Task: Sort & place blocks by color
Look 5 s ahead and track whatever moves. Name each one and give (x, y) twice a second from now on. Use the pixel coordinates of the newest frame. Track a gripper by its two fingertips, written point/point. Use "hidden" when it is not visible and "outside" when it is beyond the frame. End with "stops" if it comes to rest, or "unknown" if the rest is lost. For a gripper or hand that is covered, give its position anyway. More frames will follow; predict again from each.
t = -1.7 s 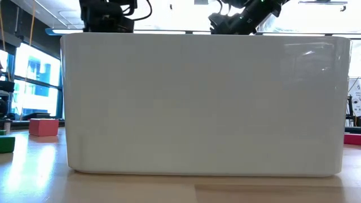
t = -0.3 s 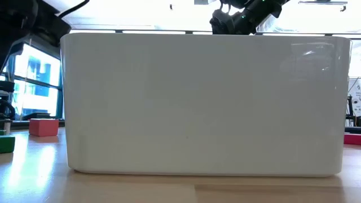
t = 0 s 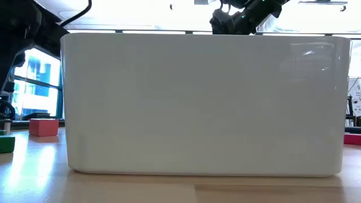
long green block: (2, 133) (2, 133) (2, 133) (2, 133) (2, 133) (3, 133) (14, 126) (50, 97) (89, 65) (121, 40) (136, 37)
left gripper: outside outside outside outside outside outside outside outside outside (102, 54)/(106, 51) (121, 49)/(122, 46)
right gripper: (203, 59)/(212, 65) (203, 59)/(212, 65) (203, 59)/(212, 65) (203, 59)/(212, 65) (203, 59)/(212, 65) (203, 59)/(212, 65) (201, 49)/(209, 60) (202, 32)/(205, 46) (204, 13)/(200, 30) (203, 1)/(196, 20) (192, 5)/(192, 25)

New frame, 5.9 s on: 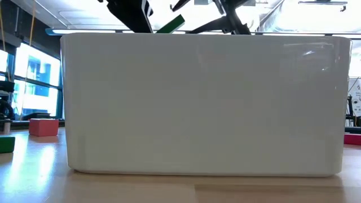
long green block: (162, 32) (168, 34) hidden hidden hidden (204, 27) (199, 32) hidden hidden hidden hidden
left gripper: (154, 41)/(150, 37) (160, 43)/(156, 39) (160, 45)/(156, 41) (158, 48)/(153, 43) (153, 34)/(137, 31) (147, 21)/(121, 18) (131, 2)/(100, 5) (118, 12)/(85, 6) (112, 16)/(80, 7) stops
right gripper: (173, 11)/(185, 33) (175, 20)/(185, 33) (178, 29)/(185, 37) (180, 37)/(185, 43) (189, 32)/(194, 40) (198, 26)/(204, 37) (192, 24)/(206, 38) (202, 42)/(216, 53) (202, 45)/(220, 55) (196, 38)/(220, 49) (204, 42)/(224, 50)

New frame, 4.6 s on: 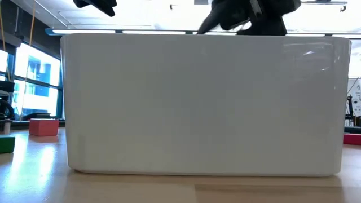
left gripper: (113, 16)/(80, 7) (114, 16)/(81, 6) (118, 21)/(85, 10) (121, 30)/(96, 24) (123, 38)/(107, 37) (126, 45)/(117, 48) (133, 51)/(123, 51) (130, 51)/(120, 51) stops
right gripper: (195, 36)/(220, 48) (206, 44)/(226, 51) (214, 56)/(231, 62) (222, 66)/(240, 71) (230, 77)/(249, 80) (237, 86)/(257, 89) (237, 101)/(257, 103) (234, 116)/(254, 116) (234, 123)/(251, 123) (234, 128)/(247, 128) (234, 123)/(244, 123)

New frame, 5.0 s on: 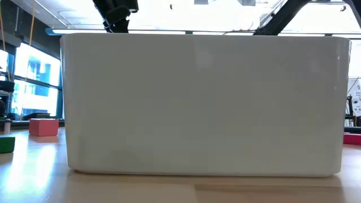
left gripper: (130, 51)/(120, 51) (135, 50)/(125, 54) (141, 43)/(131, 51) (155, 28)/(149, 36) (161, 20)/(155, 29) (154, 27)/(148, 34) (138, 45)/(129, 54) (115, 73)/(113, 77) (88, 95)/(95, 95) (74, 102)/(83, 102) (67, 104)/(79, 103)
right gripper: (234, 123)/(244, 123) (234, 96)/(244, 96) (237, 73)/(245, 74) (221, 48)/(227, 52) (205, 29)/(210, 33) (197, 50)/(203, 54) (192, 76)/(197, 79) (196, 90)/(203, 92) (197, 95)/(207, 98) (196, 95)/(211, 99) (194, 93)/(211, 97)

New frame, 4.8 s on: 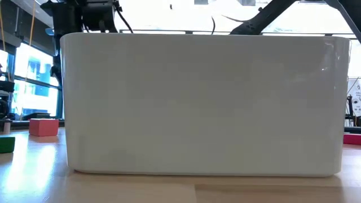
red cube block: (43, 127) (43, 127) (43, 127) (43, 127) (44, 127) (45, 127) (46, 127) (51, 125) (73, 113) hidden hidden
left gripper: (70, 104)/(80, 103) (62, 105)/(77, 104) (48, 102)/(68, 104) (30, 104)/(56, 107) (20, 112)/(49, 114) (24, 120)/(51, 120) (28, 127)/(52, 126) (36, 130)/(57, 128) (59, 118)/(76, 116) (111, 97)/(120, 95) (148, 77)/(153, 76)
right gripper: (195, 95)/(212, 99) (192, 91)/(209, 95) (183, 75)/(200, 80) (176, 61)/(193, 67) (175, 56)/(190, 62) (174, 56)/(190, 62) (174, 55)/(189, 61) (174, 55)/(189, 61) (174, 55)/(189, 61) (184, 41)/(197, 47) (199, 34)/(207, 38)

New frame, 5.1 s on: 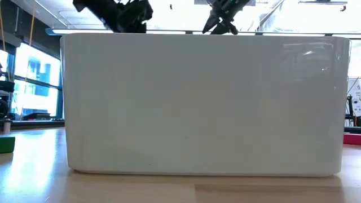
left gripper: (155, 73)/(159, 72) (166, 70)/(169, 69) (166, 79)/(172, 75) (166, 87)/(175, 82) (166, 92)/(177, 86) (165, 85)/(176, 78) (164, 78)/(175, 70) (163, 73)/(174, 64) (161, 71)/(172, 62) (159, 69)/(170, 60) (158, 68)/(169, 59)
right gripper: (202, 33)/(209, 36) (206, 33)/(212, 36) (208, 36)/(215, 39) (211, 39)/(219, 41) (215, 43)/(224, 45) (223, 55)/(236, 57) (232, 66)/(249, 69) (246, 77)/(266, 79) (267, 85)/(291, 87) (289, 94)/(315, 94) (302, 99)/(330, 99)

